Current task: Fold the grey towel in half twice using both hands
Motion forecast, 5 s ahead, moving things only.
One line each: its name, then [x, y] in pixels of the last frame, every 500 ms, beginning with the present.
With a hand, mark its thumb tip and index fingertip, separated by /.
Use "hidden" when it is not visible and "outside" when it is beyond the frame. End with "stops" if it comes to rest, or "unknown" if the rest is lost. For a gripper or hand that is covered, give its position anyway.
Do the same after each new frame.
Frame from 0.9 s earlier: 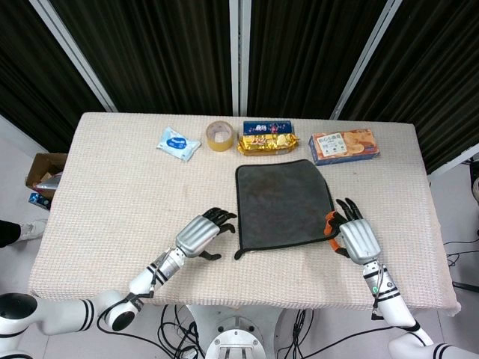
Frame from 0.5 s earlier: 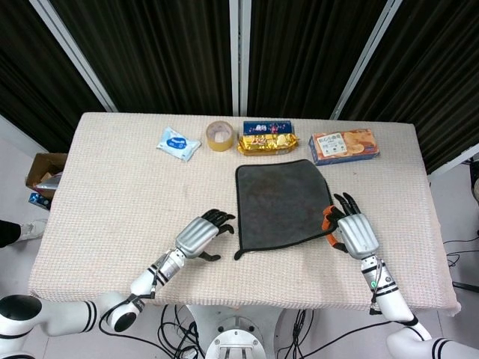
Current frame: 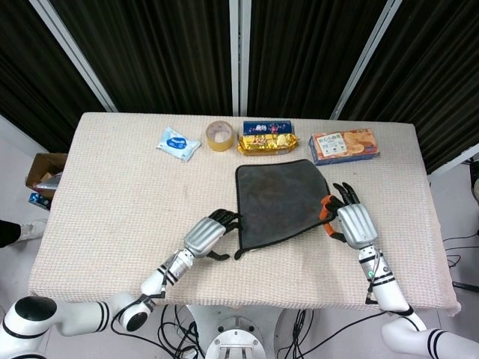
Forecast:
grey and green towel: [281, 203] [279, 201] [279, 200] [279, 201] [279, 203] [271, 213] [264, 219] [260, 215] [260, 213] [260, 211] [258, 209]
left robot hand: [228, 256]/[240, 228] [233, 255]/[243, 227] [239, 249]/[247, 224] [242, 246]/[246, 233] [243, 247]/[246, 239] [223, 254]/[228, 240] [213, 257]/[216, 245] [211, 242]/[212, 236] [210, 222]/[213, 215] [210, 209]/[213, 203] [208, 201]/[209, 195]
right robot hand: [325, 224]/[322, 218] [321, 216]/[318, 210] [320, 214]/[317, 208] [320, 215]/[317, 209] [319, 219]/[316, 214] [310, 239]/[307, 233] [307, 251]/[304, 245] [308, 237]/[305, 231] [308, 219]/[305, 213] [306, 211]/[303, 205] [304, 206]/[301, 199]

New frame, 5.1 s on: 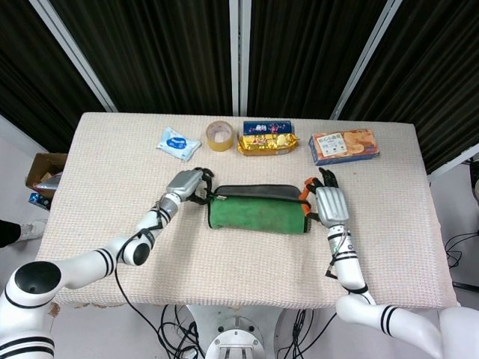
grey and green towel: [258, 209] [262, 209] [263, 207] [263, 208] [263, 208] [263, 208] [263, 208] [263, 208] [273, 209] [261, 208] [256, 207]
left robot hand: [207, 200]/[209, 194] [206, 193]/[212, 175] [186, 183]/[187, 156] [159, 192]/[160, 159] [147, 203]/[147, 169] [141, 205]/[139, 172] [139, 206]/[137, 173] [138, 205]/[136, 172] [133, 204]/[130, 171] [127, 208]/[124, 175] [120, 208]/[117, 175]
right robot hand: [304, 205]/[301, 198] [305, 200]/[304, 194] [305, 196]/[304, 190] [307, 207]/[300, 165] [317, 215]/[309, 196] [313, 212]/[305, 201] [304, 207]/[298, 201] [305, 204]/[299, 200] [307, 201]/[301, 195] [251, 205]/[246, 199] [232, 201]/[215, 185]

